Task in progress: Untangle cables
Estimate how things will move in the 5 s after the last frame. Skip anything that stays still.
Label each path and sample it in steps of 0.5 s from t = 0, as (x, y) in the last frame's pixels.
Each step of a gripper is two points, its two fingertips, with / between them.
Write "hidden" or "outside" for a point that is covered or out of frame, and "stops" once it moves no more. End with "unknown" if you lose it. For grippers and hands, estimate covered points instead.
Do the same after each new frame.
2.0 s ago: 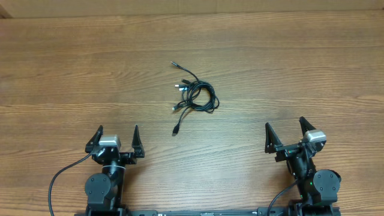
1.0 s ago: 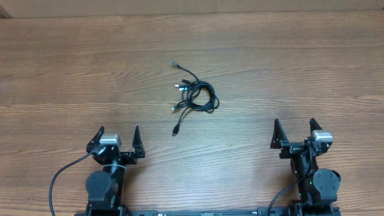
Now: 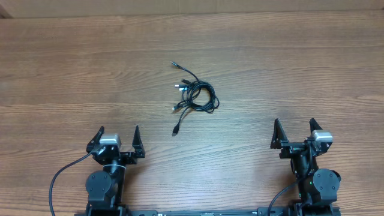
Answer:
robot's left gripper: (104, 128)/(135, 127) (104, 128)/(135, 127) (104, 128)/(135, 127) (104, 128)/(135, 127) (104, 128)/(135, 127) (95, 121)/(133, 129) (114, 80)/(149, 85) (168, 100)/(168, 100) (204, 116)/(212, 116) (215, 81)/(217, 81) (210, 94)/(224, 93)

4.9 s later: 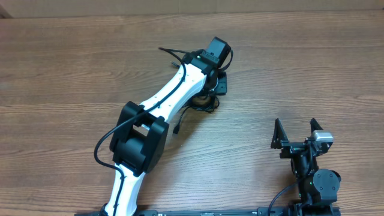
tangled black cable bundle: (197, 97) (197, 97) (196, 101) (193, 105) (191, 108) (194, 112) (197, 115) (199, 115) stops
robot's left gripper: (209, 91)/(221, 90) (209, 103)/(221, 102) (207, 109)/(217, 108) (202, 119)/(210, 120) (203, 110)/(204, 110) (207, 107)/(208, 107) (199, 107)/(206, 110) (194, 94)/(198, 96) (195, 104)/(203, 105) (201, 104)/(207, 105) (206, 109)/(206, 109)
robot's right gripper: (283, 119)/(315, 118) (283, 119)/(315, 118) (283, 119)/(315, 118) (283, 119)/(315, 118) (283, 119)/(315, 118) (283, 119)/(315, 118) (270, 122)/(290, 118) (247, 101)/(263, 110) (228, 124)/(239, 131) (225, 123)/(230, 127) (223, 122)/(225, 124)

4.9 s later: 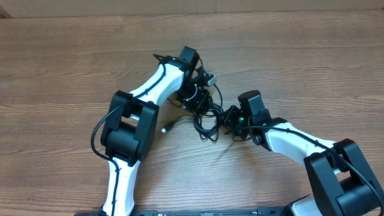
tangled black cable bundle: (204, 117) (192, 106) (194, 107) (197, 110) (199, 111) (199, 109) (198, 103) (197, 97) (197, 93) (196, 92) (201, 95)
robot's left gripper: (203, 108)/(207, 110) (185, 100)/(185, 100) (189, 100)/(196, 101) (190, 99)/(198, 101) (191, 103)/(200, 105) (194, 104)/(198, 106) (188, 98)/(189, 98) (193, 90)/(193, 90) (192, 88)/(192, 88) (188, 90)/(188, 90) (193, 93)/(193, 93)
robot's right gripper: (220, 123)/(225, 126) (214, 114)/(230, 125) (214, 114)/(229, 125) (222, 119)/(222, 119) (218, 116)/(226, 122) (215, 122)/(220, 125) (202, 111)/(209, 115) (220, 110)/(226, 117) (215, 123)/(221, 127) (218, 108)/(224, 111) (218, 103)/(219, 103)

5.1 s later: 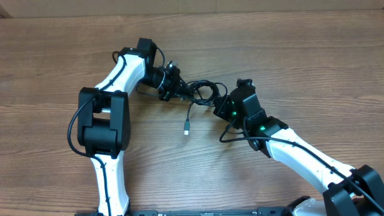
tangled black cable bundle: (202, 95) (201, 96) (202, 97) (203, 97) (205, 95) (207, 95) (202, 101) (200, 104) (203, 103) (206, 102) (211, 103)
robot's right gripper: (220, 105)/(220, 105) (222, 104)/(225, 106) (237, 113)/(237, 113) (216, 109)/(225, 112) (220, 116)/(227, 118) (232, 103)/(235, 104) (241, 113)/(250, 117) (239, 106)/(256, 111) (224, 116)/(240, 120) (229, 103)/(242, 106) (269, 118)/(286, 120)

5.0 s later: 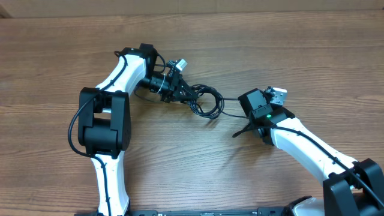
tangled black cable bundle: (211, 103) (210, 102) (210, 102) (210, 103) (212, 104) (215, 106) (217, 108) (219, 108) (219, 106) (219, 102) (217, 100)
robot's left gripper: (196, 97)/(196, 97) (194, 94)/(194, 94) (194, 94)/(194, 94) (194, 94)/(194, 94) (194, 95)/(194, 95) (190, 98)/(198, 93) (189, 98)/(197, 94) (198, 100)/(203, 99) (202, 99)/(202, 99) (203, 87)/(203, 87) (199, 85)/(199, 85)
robot's right gripper: (269, 118)/(286, 120) (232, 97)/(256, 96) (187, 116)/(203, 106) (184, 111)/(197, 103) (184, 109)/(192, 103) (200, 105)/(200, 105) (213, 94)/(213, 94) (217, 89)/(217, 89) (223, 98)/(223, 98) (210, 100)/(211, 100) (216, 97)/(216, 97)

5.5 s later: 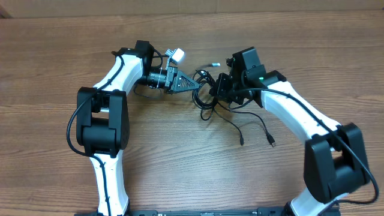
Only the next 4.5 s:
tangled black cable bundle: (215, 99) (215, 99) (214, 99) (212, 101) (202, 104) (187, 107) (174, 109) (176, 111) (185, 113) (190, 114)
robot's left gripper: (199, 85)/(199, 85) (198, 86)/(198, 85) (198, 85)/(198, 85) (198, 85)/(198, 85) (198, 85)/(198, 85) (187, 87)/(187, 87) (158, 88)/(158, 88) (154, 92)/(160, 89) (173, 88)/(173, 88) (186, 89)/(186, 89)
robot's right gripper: (212, 96)/(212, 96) (229, 93)/(234, 96) (215, 114)/(231, 117) (202, 118)/(215, 120) (206, 118)/(206, 118) (226, 108)/(226, 108) (257, 111)/(257, 111) (234, 111)/(242, 114) (206, 114)/(214, 115) (197, 121)/(205, 123)

